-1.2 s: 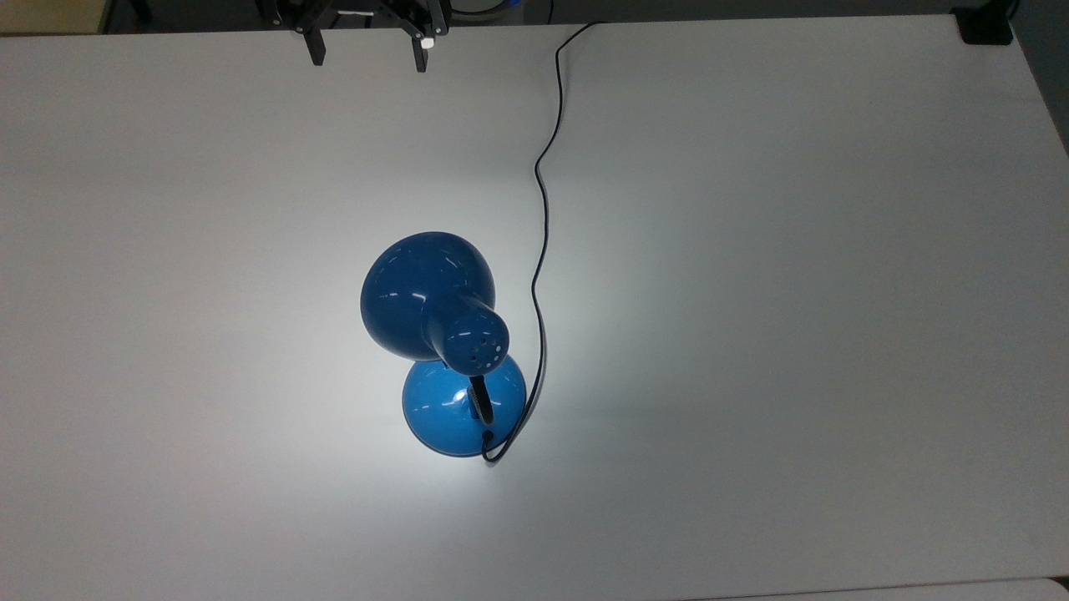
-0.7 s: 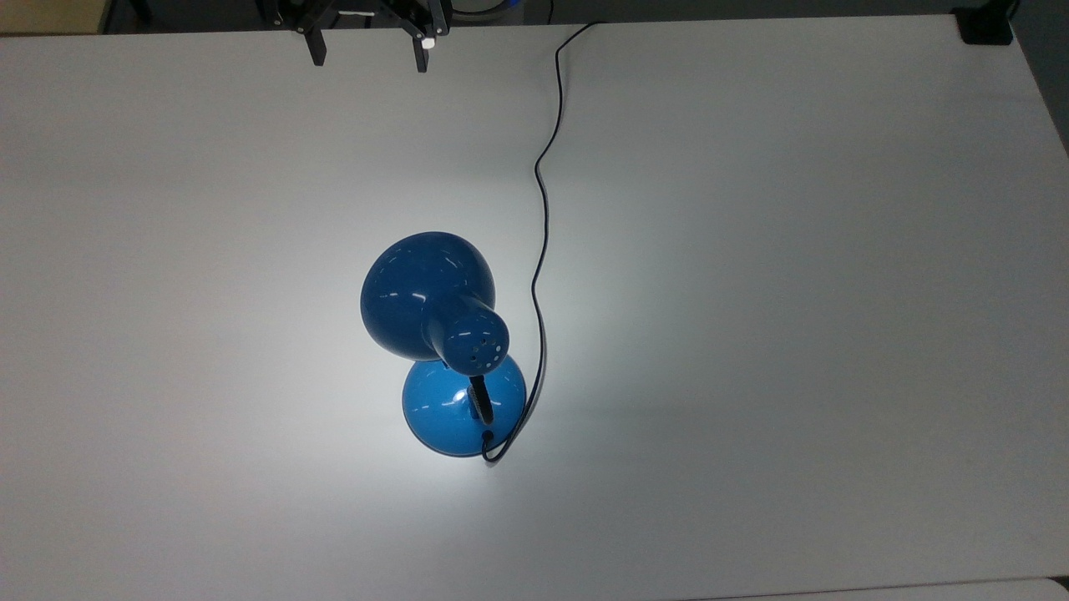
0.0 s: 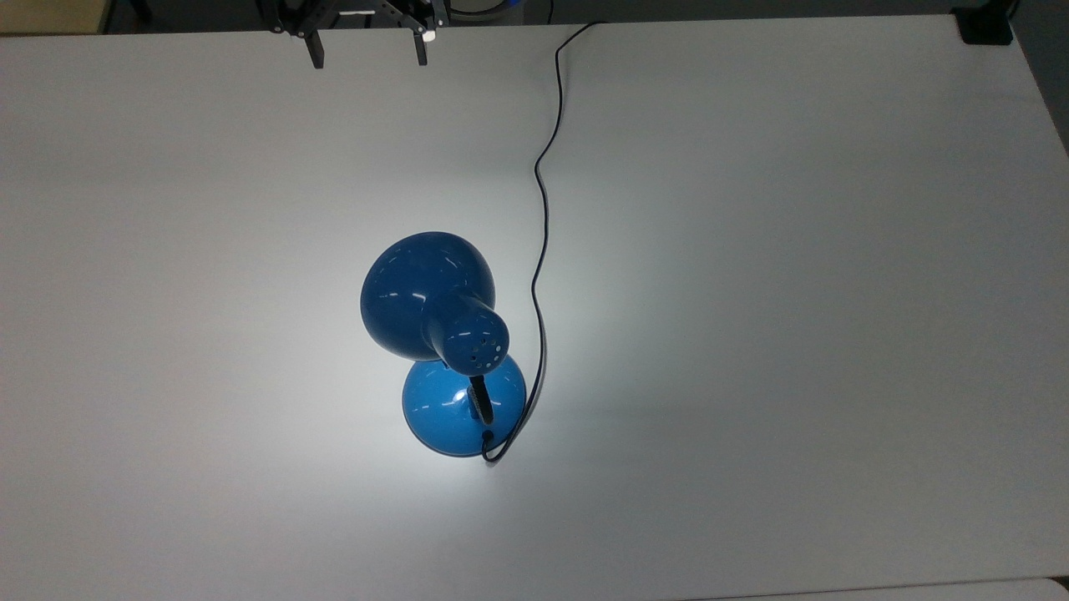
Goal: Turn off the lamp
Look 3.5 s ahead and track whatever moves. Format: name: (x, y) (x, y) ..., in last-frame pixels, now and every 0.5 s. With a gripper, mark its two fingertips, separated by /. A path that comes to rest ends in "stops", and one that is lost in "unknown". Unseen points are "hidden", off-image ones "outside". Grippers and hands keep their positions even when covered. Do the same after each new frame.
robot gripper: (319, 67)/(423, 63) (321, 121)/(411, 101) (361, 235)/(405, 224) (413, 320)/(430, 316) (437, 359)/(450, 356) (441, 369)/(454, 366) (445, 359)/(460, 356) (440, 290)/(460, 287)

